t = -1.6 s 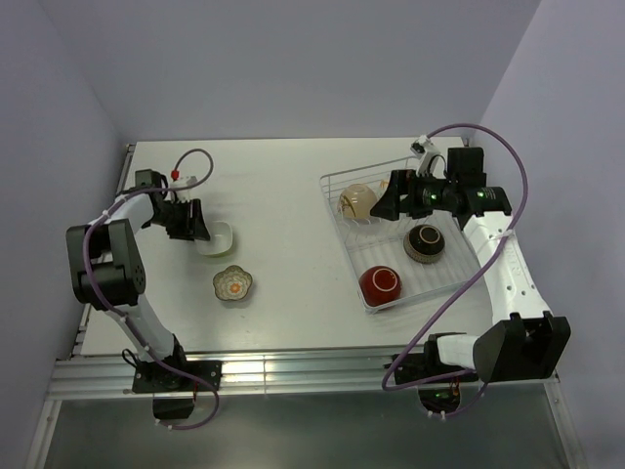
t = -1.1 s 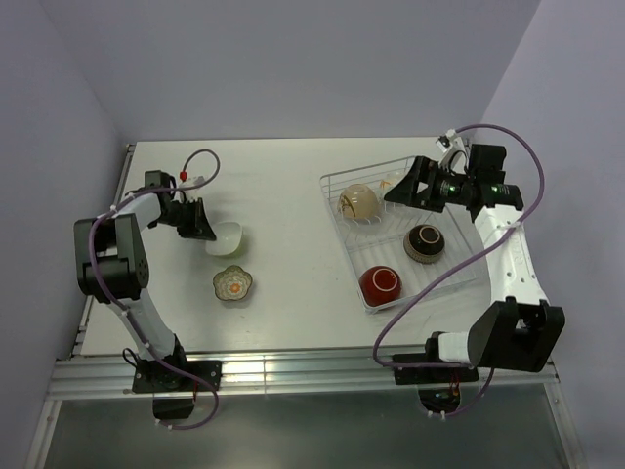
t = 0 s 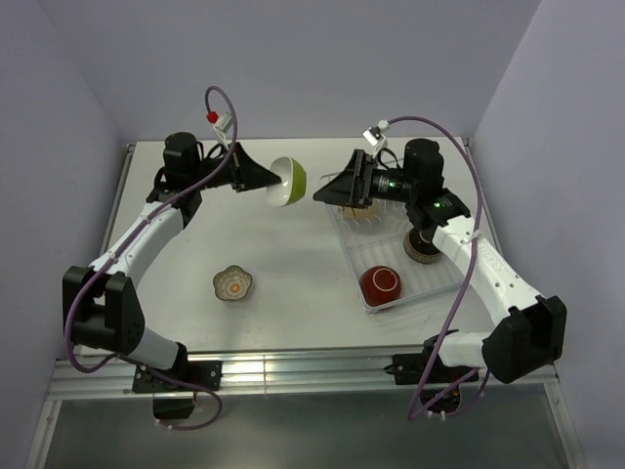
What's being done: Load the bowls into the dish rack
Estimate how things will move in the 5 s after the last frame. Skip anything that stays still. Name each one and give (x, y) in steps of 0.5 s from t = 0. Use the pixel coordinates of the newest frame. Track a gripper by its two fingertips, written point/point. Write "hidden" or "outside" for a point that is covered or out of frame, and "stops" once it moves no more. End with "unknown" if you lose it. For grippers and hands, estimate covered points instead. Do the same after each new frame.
green and white square bowl: (286, 182) (288, 185) (291, 188) (293, 191) (296, 192) (310, 196) (361, 213) (418, 244) (436, 263) (443, 268) (443, 270)
robot's left gripper: (280, 178)/(280, 178) (285, 183)/(285, 183) (287, 186)/(287, 186) (287, 187)/(287, 187) (288, 188)/(289, 188) (280, 191)/(296, 193) (268, 187)/(290, 188) (248, 185)/(275, 186) (245, 188)/(273, 188) (242, 187)/(270, 187) (241, 187)/(268, 187)
robot's right gripper: (315, 194)/(325, 198) (300, 189)/(312, 194) (296, 195)/(305, 199) (296, 197)/(307, 200) (299, 199)/(308, 202) (305, 202)/(316, 201) (361, 219)/(376, 215) (409, 255)/(428, 247) (426, 272)/(446, 264) (431, 276)/(451, 267) (430, 278)/(450, 269)

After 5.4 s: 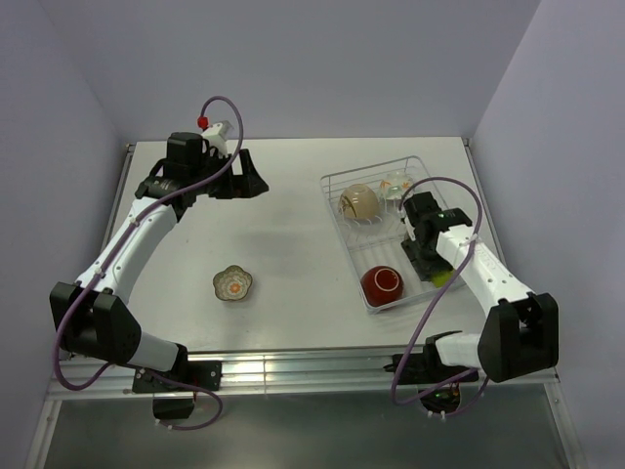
green and white square bowl: (440, 271) (434, 271) (432, 272) (427, 274) (421, 282) stops
patterned flower-shaped bowl: (232, 283) (232, 283) (232, 283) (232, 283) (232, 283) (232, 283) (232, 283) (232, 283) (233, 283) (256, 242) (296, 201)
robot's left gripper: (240, 188)/(267, 187) (239, 188)/(266, 187) (239, 191)/(266, 189) (240, 194)/(267, 192) (240, 194)/(266, 192) (230, 198)/(253, 205) (206, 262)/(220, 275) (212, 267)/(223, 280) (226, 275)/(230, 281) (249, 247)/(249, 247) (290, 199)/(290, 199)
robot's right gripper: (430, 279)/(449, 269) (428, 279)/(447, 269) (419, 282)/(437, 272) (417, 284)/(435, 273) (402, 288)/(428, 272) (404, 261)/(431, 247) (383, 233)/(409, 222) (374, 232)/(397, 224) (371, 230)/(392, 224) (364, 224)/(383, 223) (347, 196)/(360, 201)

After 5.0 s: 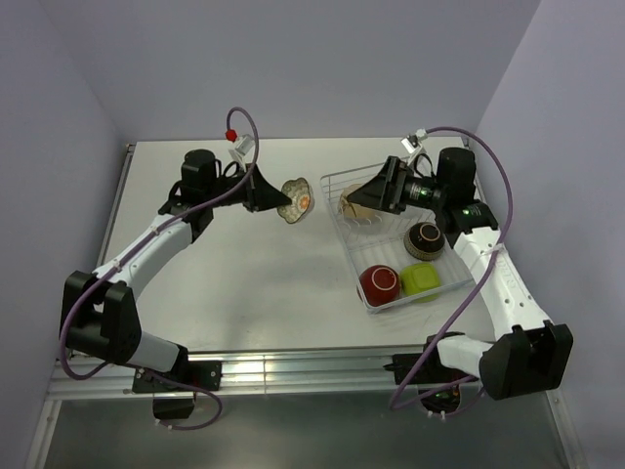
patterned flower-shaped bowl: (296, 200) (302, 191) (305, 190) (306, 190) (313, 191) (327, 194) (341, 196) (382, 213) (412, 235) (407, 241) (399, 245)
robot's left gripper: (290, 199)/(290, 199) (297, 193)/(297, 193) (301, 193)/(301, 193) (302, 193)/(302, 193) (301, 196)/(303, 195) (299, 198)/(306, 197) (293, 197)/(308, 198) (269, 184)/(286, 184) (246, 165)/(264, 164) (244, 175)/(264, 171) (243, 175)/(263, 170)
robot's right gripper: (347, 196)/(360, 201) (322, 185)/(331, 196) (311, 187)/(321, 201) (310, 188)/(319, 196) (312, 192)/(320, 198) (312, 194)/(320, 199) (331, 193)/(340, 197) (376, 218)/(391, 219) (396, 236)/(414, 232) (395, 244)/(412, 237) (389, 246)/(405, 238)

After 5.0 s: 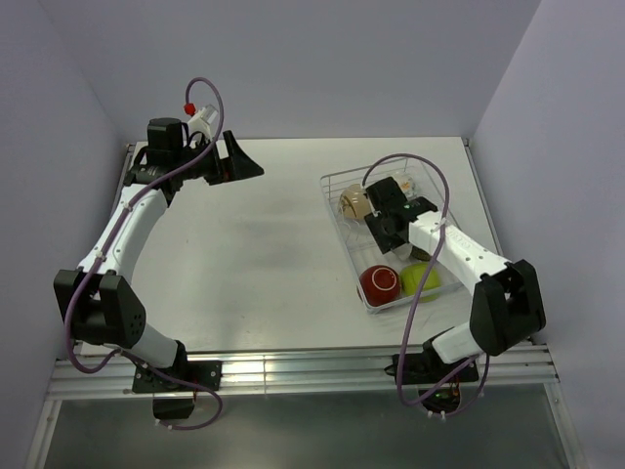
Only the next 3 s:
patterned flower-shaped bowl: (399, 245) (393, 249) (390, 250) (387, 251) stops
robot's left gripper: (242, 175)/(263, 170) (241, 174)/(261, 170) (239, 174)/(259, 169) (238, 175)/(259, 170) (233, 175)/(254, 170) (205, 186)/(231, 185) (193, 226)/(222, 232)
robot's right gripper: (388, 247)/(405, 238) (382, 251)/(397, 241) (382, 253)/(397, 242) (371, 257)/(394, 241) (363, 233)/(392, 216) (407, 187)/(440, 184) (401, 232)/(427, 233)

